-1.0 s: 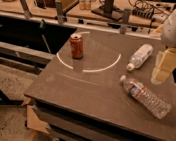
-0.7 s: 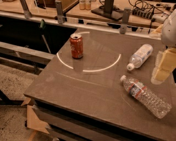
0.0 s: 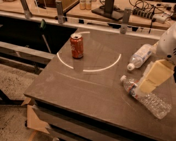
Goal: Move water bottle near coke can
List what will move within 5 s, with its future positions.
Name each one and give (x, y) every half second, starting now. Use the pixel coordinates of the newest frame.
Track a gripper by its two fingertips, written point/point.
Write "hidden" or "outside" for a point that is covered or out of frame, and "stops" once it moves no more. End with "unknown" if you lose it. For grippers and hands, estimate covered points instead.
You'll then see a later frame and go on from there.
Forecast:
clear water bottle with red-edged label: (147, 97) (147, 97) (147, 97) (147, 97) (143, 93) (134, 80) (121, 56) (107, 48) (97, 48) (95, 53) (94, 58)
robot gripper with yellow fingers: (139, 94)/(151, 49) (130, 108)/(148, 67) (130, 114)/(149, 77) (130, 115)/(147, 84) (127, 100)/(139, 80) (121, 80)/(127, 67) (109, 56)/(114, 45) (96, 48)/(100, 38) (86, 47)/(91, 39) (85, 52)/(90, 44) (85, 58)/(89, 49)

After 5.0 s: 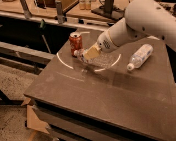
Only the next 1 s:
clear water bottle with red-edged label: (94, 58) (94, 63) (97, 64)
robot gripper with yellow fingers: (85, 58)/(89, 49) (84, 63)/(91, 53) (87, 67)/(98, 52)

